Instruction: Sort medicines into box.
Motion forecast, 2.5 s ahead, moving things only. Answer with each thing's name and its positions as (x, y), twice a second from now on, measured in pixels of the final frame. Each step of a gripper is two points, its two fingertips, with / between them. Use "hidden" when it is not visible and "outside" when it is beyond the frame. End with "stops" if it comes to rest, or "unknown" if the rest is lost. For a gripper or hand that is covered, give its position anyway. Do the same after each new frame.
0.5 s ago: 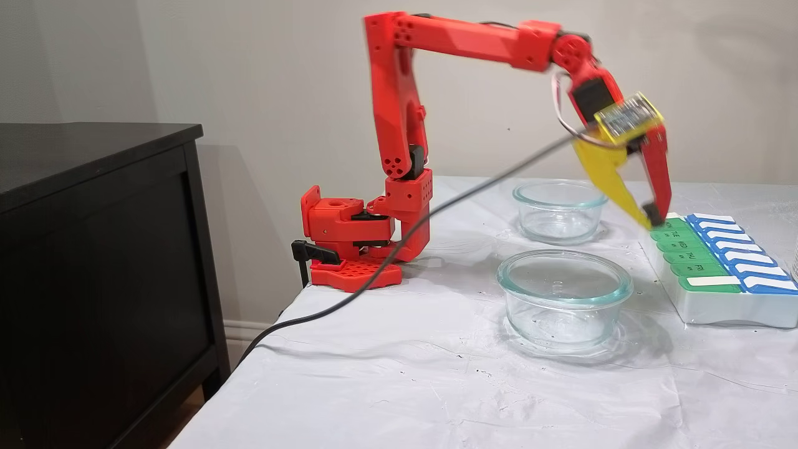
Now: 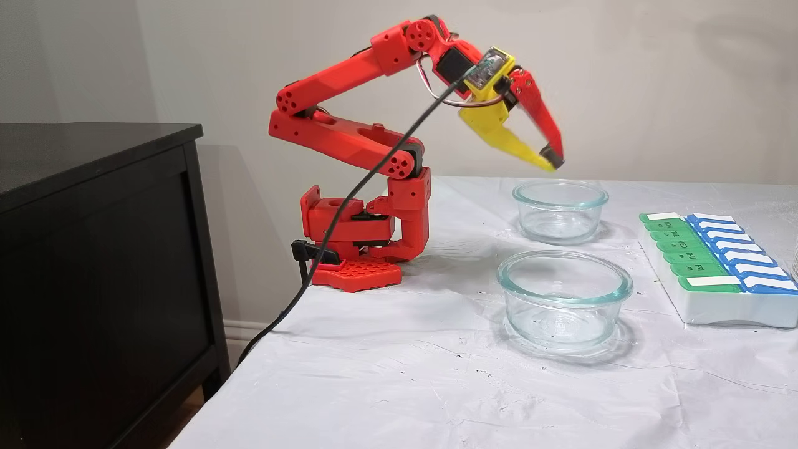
robot gripper: (554, 171)/(562, 163) (524, 212)/(533, 206) (494, 253)/(503, 248) (487, 261)/(497, 257) stops

